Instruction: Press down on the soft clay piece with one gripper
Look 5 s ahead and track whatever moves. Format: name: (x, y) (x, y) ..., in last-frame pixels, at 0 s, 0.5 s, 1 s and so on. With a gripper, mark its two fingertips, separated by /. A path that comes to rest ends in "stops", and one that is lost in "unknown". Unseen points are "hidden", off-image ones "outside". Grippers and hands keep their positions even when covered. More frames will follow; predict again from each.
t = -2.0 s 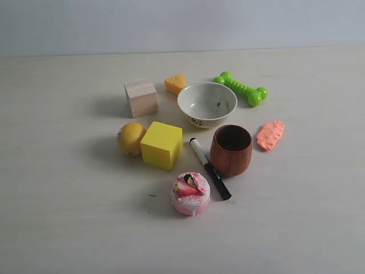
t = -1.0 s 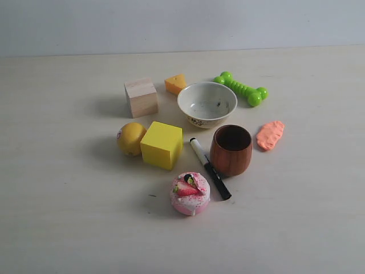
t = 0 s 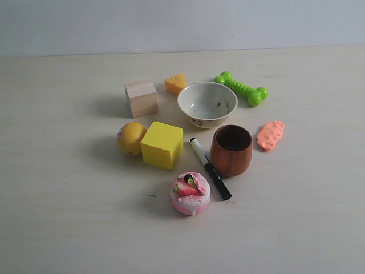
robot's right gripper: outside outside (323, 84)/(323, 84) (313, 83)/(314, 83) (306, 69)/(307, 69) (285, 81)/(285, 81) (278, 93)/(278, 93) (271, 105)/(271, 105) (267, 121)/(268, 121) (273, 124)/(274, 124) (268, 122)/(269, 122)

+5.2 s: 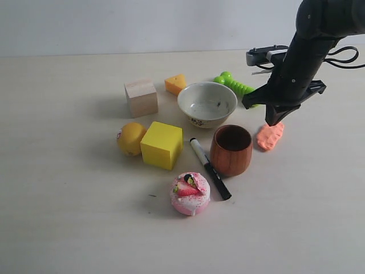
salmon-pink soft clay piece: (270, 135) (270, 136) (270, 136) (270, 135) (270, 134) (269, 135) (268, 134) (265, 132) (262, 130) stops
robot's right gripper: (269, 122)/(269, 122) (271, 133)/(272, 133) (271, 134)/(271, 134) (271, 138)/(271, 137) (270, 137)/(270, 137) (261, 138)/(275, 136) (256, 127)/(270, 126) (262, 127)/(263, 127) (264, 43)/(264, 43) outside outside

